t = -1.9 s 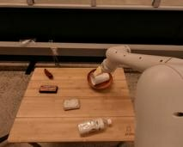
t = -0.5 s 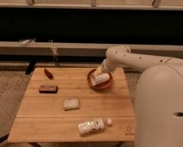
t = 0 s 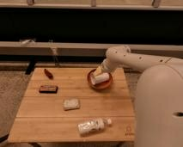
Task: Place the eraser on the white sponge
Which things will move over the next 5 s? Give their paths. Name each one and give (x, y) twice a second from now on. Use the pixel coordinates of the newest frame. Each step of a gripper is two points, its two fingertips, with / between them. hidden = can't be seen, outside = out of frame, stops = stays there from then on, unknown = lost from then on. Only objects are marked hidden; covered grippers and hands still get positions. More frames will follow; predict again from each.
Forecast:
robot's right gripper: (94, 75)/(110, 72) (94, 75)/(110, 72) (93, 76)/(108, 72) (77, 80)/(90, 71) (65, 87)/(72, 73) (57, 94)/(62, 79) (52, 96)/(56, 80) (49, 95)/(53, 80) (49, 96)/(53, 81) (49, 97)/(52, 83) (49, 97)/(52, 83)

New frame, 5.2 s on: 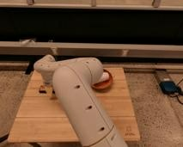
black eraser with orange label: (48, 89) (48, 90) (51, 89) (59, 86) (68, 86) (74, 92) (74, 97) (73, 101) (72, 102) (70, 103) (70, 102)
robot's right gripper: (49, 97)/(52, 83) (50, 97)/(53, 84) (52, 94)/(53, 88) (59, 88)/(59, 86) (72, 88)/(72, 86) (79, 94)/(79, 92) (78, 99)/(79, 97) (77, 102)/(77, 100) (76, 104)/(76, 102) (74, 109)/(75, 98) (73, 111)/(75, 94)

